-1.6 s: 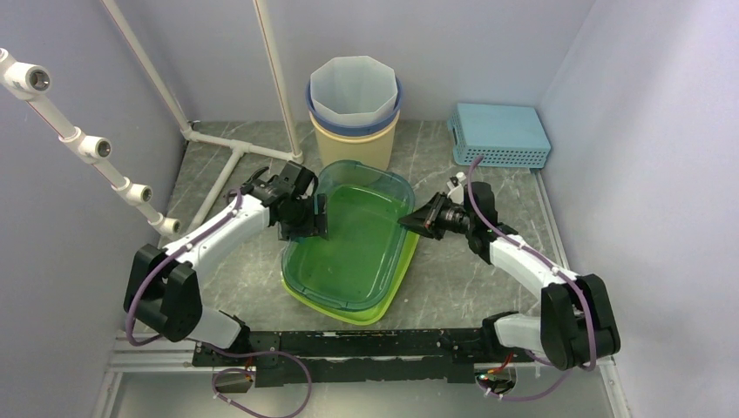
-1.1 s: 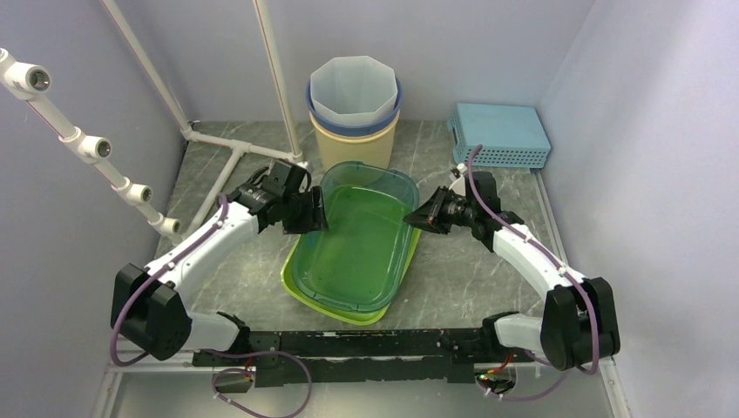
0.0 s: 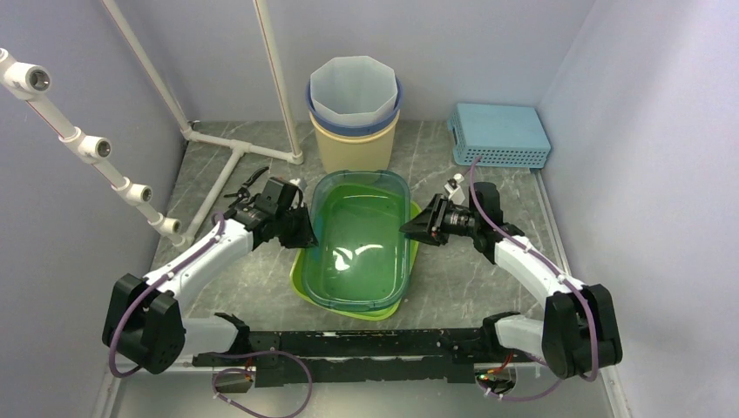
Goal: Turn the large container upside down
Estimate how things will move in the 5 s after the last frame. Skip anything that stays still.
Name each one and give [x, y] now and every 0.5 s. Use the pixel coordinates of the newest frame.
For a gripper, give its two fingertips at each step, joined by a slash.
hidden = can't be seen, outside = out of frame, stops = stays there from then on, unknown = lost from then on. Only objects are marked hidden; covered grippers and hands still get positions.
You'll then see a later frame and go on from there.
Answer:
translucent teal tub: [359, 241] [363, 233] [377, 223] [417, 200] [462, 180] [469, 189] [475, 200] [461, 201] [457, 211] [458, 220] [457, 226]
lime green tub: [356, 252] [356, 252] [356, 252] [359, 253] [378, 256] [372, 252] [364, 247] [330, 249] stops
robot's left gripper: [314, 244]/[317, 243] [310, 238]/[316, 237] [301, 220]/[329, 219] [293, 230]/[323, 227] [301, 243]/[331, 239] [313, 245]/[335, 243] [311, 250]/[316, 250] [263, 245]/[276, 243] [276, 215]/[300, 210] [294, 209]/[315, 204] [299, 212]/[318, 207]
robot's right gripper: [400, 229]/[404, 234] [401, 227]/[401, 227] [421, 213]/[422, 214] [458, 191]/[459, 191] [487, 173]/[488, 173] [499, 168]/[500, 167] [483, 190]/[484, 190] [462, 212]/[463, 211] [449, 237]/[449, 236] [450, 259]/[450, 258] [449, 267]/[450, 266]

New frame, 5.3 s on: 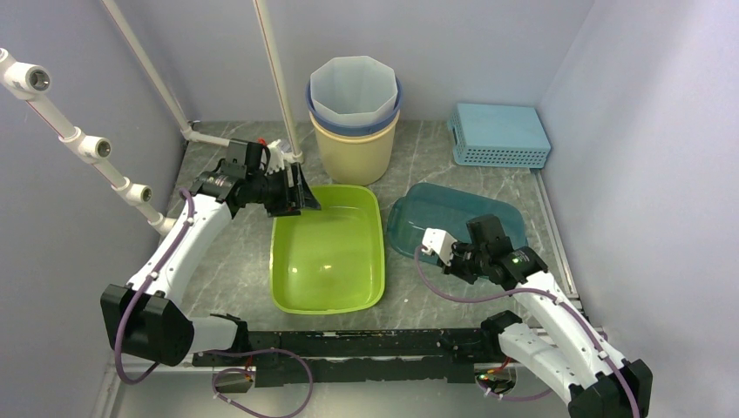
translucent teal tub: [457, 227] [454, 235] [453, 236] [453, 234] [453, 231] [461, 226] [478, 210] [483, 208] [485, 207] [489, 205] [493, 202]
robot's left gripper: [301, 212]/[320, 207] [306, 211]/[325, 206] [348, 213]/[370, 214] [378, 217]/[403, 221] [390, 218]/[414, 222] [410, 219]/[430, 220] [426, 210]/[446, 210] [430, 213]/[450, 212] [431, 216]/[450, 213] [436, 214]/[455, 211] [441, 215]/[458, 212]
robot's right gripper: [449, 270]/[450, 267] [449, 269]/[454, 258] [454, 210]/[489, 220] [458, 244]/[472, 276] [468, 232]/[479, 265] [480, 230]/[490, 262] [488, 209]/[501, 238] [499, 196]/[518, 224] [500, 204]/[520, 232] [494, 209]/[513, 236] [495, 202]/[513, 228]

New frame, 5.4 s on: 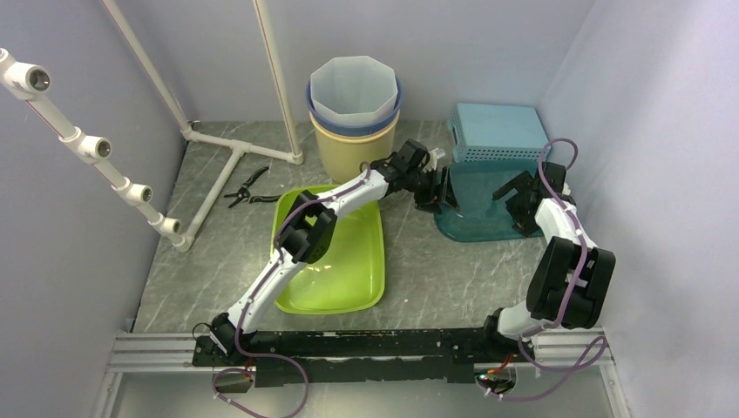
lime green tub: [328, 249] [328, 249] [328, 249] [328, 249] [328, 249] [328, 249] [328, 248] [327, 247] [327, 245] [339, 240] [356, 223]
robot's left gripper: [442, 213]/[459, 210] [447, 211]/[463, 206] [448, 212]/[463, 207] [440, 205]/[458, 202] [392, 200]/[417, 206] [281, 209]/[313, 204] [267, 233]/[295, 224] [268, 244]/[294, 235] [271, 242]/[298, 232] [263, 218]/[293, 208] [245, 209]/[276, 196]
robot's right gripper: [495, 199]/[514, 225] [500, 197]/[518, 223] [500, 196]/[519, 222] [507, 192]/[527, 219] [466, 181]/[487, 199] [391, 222]/[413, 228] [371, 233]/[387, 239] [368, 237]/[378, 241] [374, 238]/[376, 238] [384, 222]/[387, 222] [410, 198]/[413, 197]

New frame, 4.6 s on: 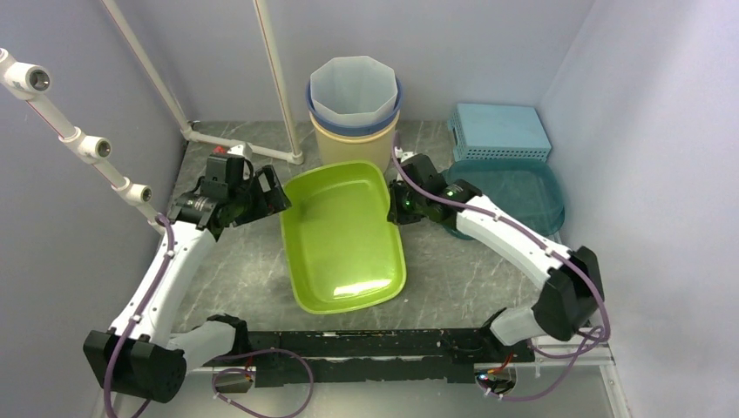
lime green tub: [343, 238] [361, 217] [362, 201] [359, 203] [352, 222] [356, 231] [360, 240] [361, 253] [361, 265] [361, 273] [360, 277]
robot's left gripper: [259, 214]/[289, 203] [240, 207]/[272, 194] [236, 209]/[268, 194] [230, 209]/[262, 193] [222, 208]/[256, 191] [214, 214]/[248, 196] [220, 228]/[253, 211] [236, 246]/[268, 230] [240, 253]/[271, 238] [242, 253]/[272, 239] [247, 253]/[278, 240]
robot's right gripper: [391, 217]/[394, 217] [408, 195]/[411, 194] [395, 184]/[398, 182] [382, 187]/[384, 185] [355, 219]/[356, 216] [346, 252]/[347, 249] [351, 283]/[351, 281] [349, 300]/[350, 298] [348, 319]/[348, 318] [346, 332]/[347, 329] [335, 329]/[341, 319]

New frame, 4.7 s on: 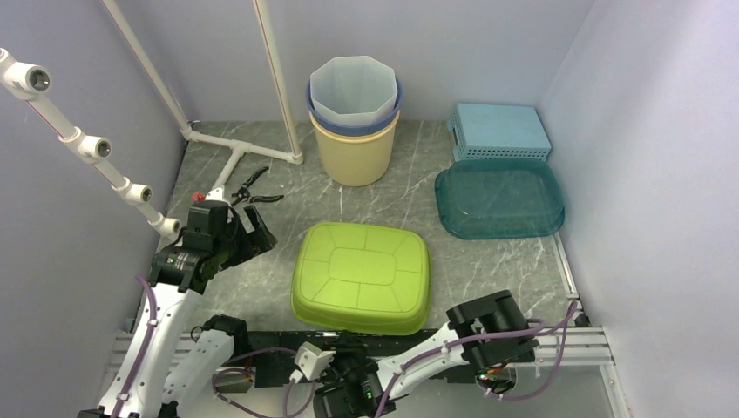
lime green tub: [360, 277] [360, 277] [360, 277] [367, 276] [381, 271] [390, 269] [389, 269] [388, 269] [389, 272] [394, 276] [416, 278]
robot's left gripper: [244, 253]/[274, 240] [251, 253]/[281, 240] [274, 260]/[301, 248] [297, 267]/[323, 259] [321, 272]/[347, 269] [315, 262]/[344, 260] [321, 256]/[350, 254] [324, 259]/[352, 258] [327, 260]/[353, 260] [332, 267]/[358, 269] [350, 267]/[376, 270]
robot's right gripper: [339, 337]/[343, 329] [338, 312]/[351, 298] [384, 257]/[415, 253] [392, 260]/[425, 261] [396, 259]/[428, 261] [432, 244]/[466, 254] [427, 245]/[457, 255] [429, 250]/[459, 260] [426, 252]/[454, 259] [434, 267]/[462, 273] [448, 260]/[478, 271]

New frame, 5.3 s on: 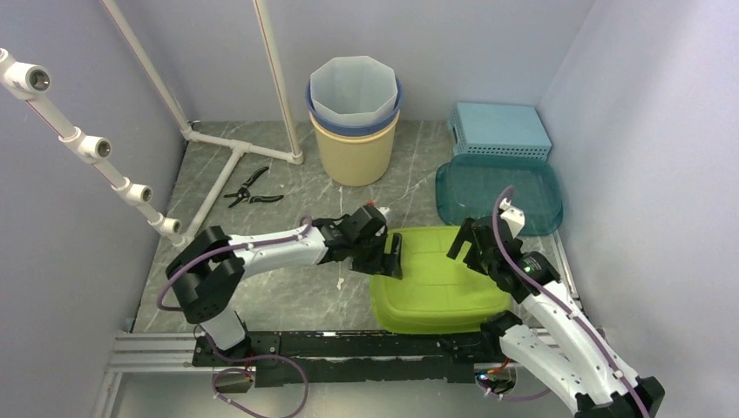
lime green tub: [440, 278] [464, 278] [476, 278] [476, 278] [476, 278] [476, 278] [488, 278] [505, 278] [521, 277] stops
robot's left gripper: [375, 272]/[400, 277] [397, 279]/[422, 282] [405, 278]/[430, 285] [321, 252]/[353, 253] [262, 252]/[296, 247] [256, 252]/[291, 250] stops
robot's right gripper: [454, 247]/[487, 262] [456, 236]/[487, 252] [444, 237]/[476, 251] [414, 245]/[443, 254] [371, 265]/[406, 265] [370, 272]/[405, 272] [392, 269]/[427, 273] [409, 266]/[442, 274] [426, 261]/[459, 272] [424, 260]/[459, 269] [395, 218]/[428, 224]

